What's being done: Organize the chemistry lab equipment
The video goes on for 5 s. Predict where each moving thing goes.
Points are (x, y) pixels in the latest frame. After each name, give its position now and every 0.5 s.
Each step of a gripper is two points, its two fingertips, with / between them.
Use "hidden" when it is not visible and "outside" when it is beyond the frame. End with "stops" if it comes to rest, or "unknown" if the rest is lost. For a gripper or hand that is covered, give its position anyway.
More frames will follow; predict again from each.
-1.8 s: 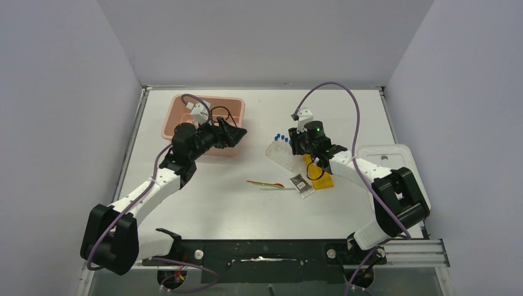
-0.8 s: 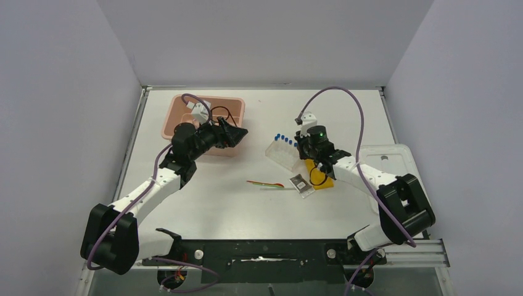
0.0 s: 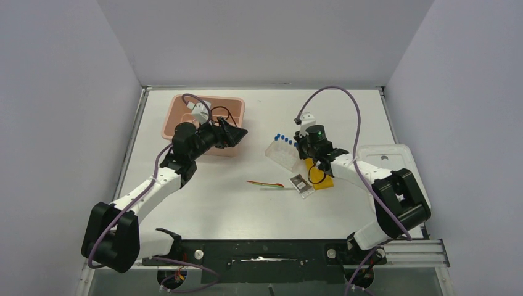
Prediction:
small clear packet with dark contents: (302, 186) (302, 186) (302, 186) (302, 186) (302, 186) (301, 183) (294, 169) (279, 151) (273, 155) (267, 151) (229, 126)
robot's left gripper: (233, 129)/(246, 130) (233, 129)/(246, 130) (235, 130)/(248, 131) (259, 158)/(273, 166) (254, 163)/(269, 171) (249, 156)/(265, 164) (246, 150)/(261, 154) (267, 152)/(275, 151) (275, 147)/(278, 146) (277, 148)/(277, 147) (237, 118)/(238, 118)
robot's right gripper: (298, 147)/(299, 147) (297, 145)/(299, 145) (299, 141)/(304, 140) (286, 173)/(303, 165) (291, 182)/(309, 176) (298, 183)/(306, 181) (296, 168)/(302, 167) (283, 156)/(288, 154) (274, 161)/(279, 158) (276, 159)/(281, 155) (280, 153)/(299, 143)

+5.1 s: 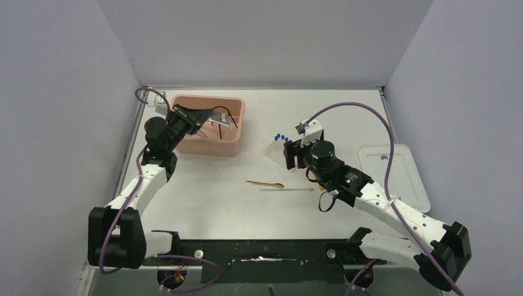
multicoloured plastic spatulas: (266, 184) (266, 184) (266, 184) (264, 183) (265, 182) (268, 177) (266, 171) (260, 157) (253, 144) (240, 133) (215, 121)
thin glass rod: (287, 190) (287, 190) (287, 190) (287, 190) (287, 190) (286, 196) (287, 209) stops
robot's left gripper: (212, 110)/(212, 109) (184, 117)/(186, 115) (190, 111)/(200, 105) (224, 114)/(234, 114) (223, 116)/(232, 116) (222, 118)/(231, 118) (223, 119)/(231, 118) (221, 124)/(235, 122) (229, 129)/(239, 128) (252, 135)/(255, 135) (237, 121)/(238, 120)
robot's right gripper: (284, 151)/(303, 143) (281, 161)/(298, 152) (276, 165)/(292, 155) (269, 191)/(278, 182) (267, 186)/(275, 179) (271, 181)/(272, 180) (269, 175)/(271, 174) (268, 164)/(270, 163) (259, 145)/(261, 143) (254, 147)/(256, 145) (255, 148)/(267, 138)

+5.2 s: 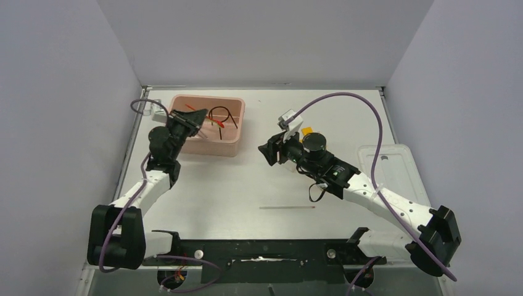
multicoloured plastic spatulas: (206, 116) (197, 120) (204, 132) hidden (204, 132) stops
thin glass rod: (287, 208) (287, 208) (287, 208) (287, 208) (287, 208) (287, 208) (287, 208) (287, 206) (287, 205) (282, 200) (269, 178)
robot's left gripper: (206, 110)/(207, 109) (190, 112)/(192, 111) (183, 119)/(196, 110) (264, 132)/(273, 145) (289, 175)/(291, 188) (294, 192)/(295, 207) (296, 201)/(297, 213) (296, 204)/(297, 210) (296, 204)/(296, 206) (293, 202)/(293, 203) (281, 180)/(282, 181)
robot's right gripper: (259, 147)/(271, 137) (262, 148)/(275, 139) (267, 150)/(280, 141) (325, 125)/(339, 127) (334, 128)/(349, 131) (333, 131)/(348, 134) (333, 132)/(348, 134) (333, 132)/(347, 135) stops

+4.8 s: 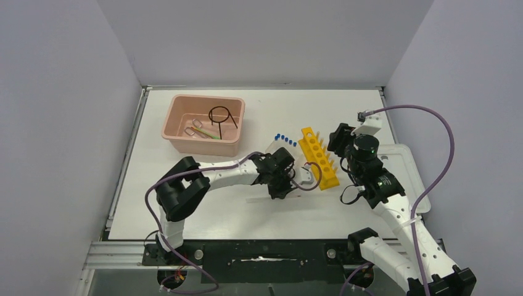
multicoloured plastic spatulas: (204, 132) (204, 132) (204, 132) (204, 132) (204, 132) (201, 132) (199, 132) (199, 132) hidden (208, 139) (210, 143)
thin glass rod: (276, 195) (261, 159) (224, 122) (198, 111) (194, 120) (202, 127) hidden hidden hidden hidden hidden
black wire tripod stand: (221, 119) (221, 119) (221, 119) (221, 119) (221, 119) (221, 119) (221, 119) (222, 119) (223, 119) hidden (222, 136)
robot's left gripper: (283, 196)/(284, 197) (272, 151)/(273, 152) (231, 104)/(233, 104) (190, 107)/(191, 106) (185, 111)/(186, 110) (179, 118)/(191, 108) (227, 89)/(245, 88) (232, 103)/(249, 99) (246, 104)/(249, 104) (244, 120)/(247, 121) (239, 135)/(253, 145)
robot's right gripper: (332, 134)/(347, 137) (331, 135)/(346, 137) (331, 137)/(345, 140) (330, 136)/(344, 139) (330, 136)/(344, 138) (331, 137)/(345, 139) (347, 135)/(362, 142) (348, 131)/(363, 138) stops

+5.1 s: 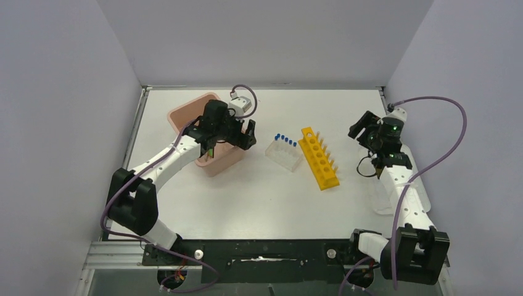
white plastic lid: (394, 178) (394, 178) (393, 180) (389, 184) (387, 163) (385, 135) (386, 116) (392, 137) (383, 150) (379, 153) (379, 156)
robot's left gripper: (239, 132)/(255, 141) (245, 119)/(261, 121) (244, 125)/(260, 125) (243, 124)/(259, 124) (232, 121)/(244, 118) (227, 101)/(239, 102) (232, 97)/(236, 98) (232, 97)/(237, 99) (232, 100)/(238, 101) (232, 103)/(238, 104) (232, 105)/(237, 106)
robot's right gripper: (353, 128)/(368, 137) (363, 148)/(378, 155) (356, 160)/(367, 164) (364, 159)/(365, 160) (370, 126)/(372, 126) (363, 102)/(365, 102) (360, 86)/(362, 86) (367, 113)/(369, 113) (348, 132)/(361, 133) (340, 143)/(348, 143) (343, 145)/(351, 146)

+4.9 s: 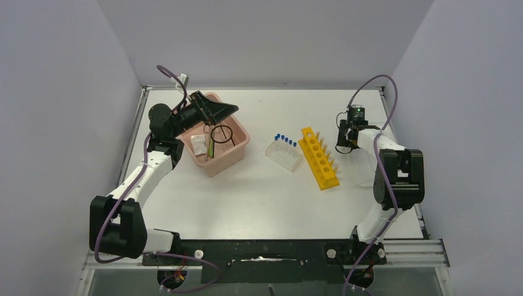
white plastic lid: (379, 156) (379, 156) (376, 159) (374, 103) (318, 79) (289, 84) (274, 88) (260, 87) (236, 69) (208, 56) (213, 60)
robot's left gripper: (232, 105)/(237, 106) (232, 107)/(237, 108) (231, 108)/(237, 108) (233, 105)/(237, 103) (235, 99)/(237, 102) (260, 95)/(255, 107) (275, 102)/(268, 118) (268, 114)/(264, 125) (239, 89)/(237, 96) (215, 78)/(211, 77) (217, 81)/(215, 81)
robot's right gripper: (342, 144)/(351, 145) (342, 150)/(349, 151) (348, 148)/(350, 149) (349, 91)/(351, 91) (316, 74)/(317, 73) (304, 98)/(303, 95) (306, 109)/(305, 106) (311, 105)/(310, 102) (330, 86)/(331, 72) (289, 101)/(298, 87) (262, 99)/(272, 86)

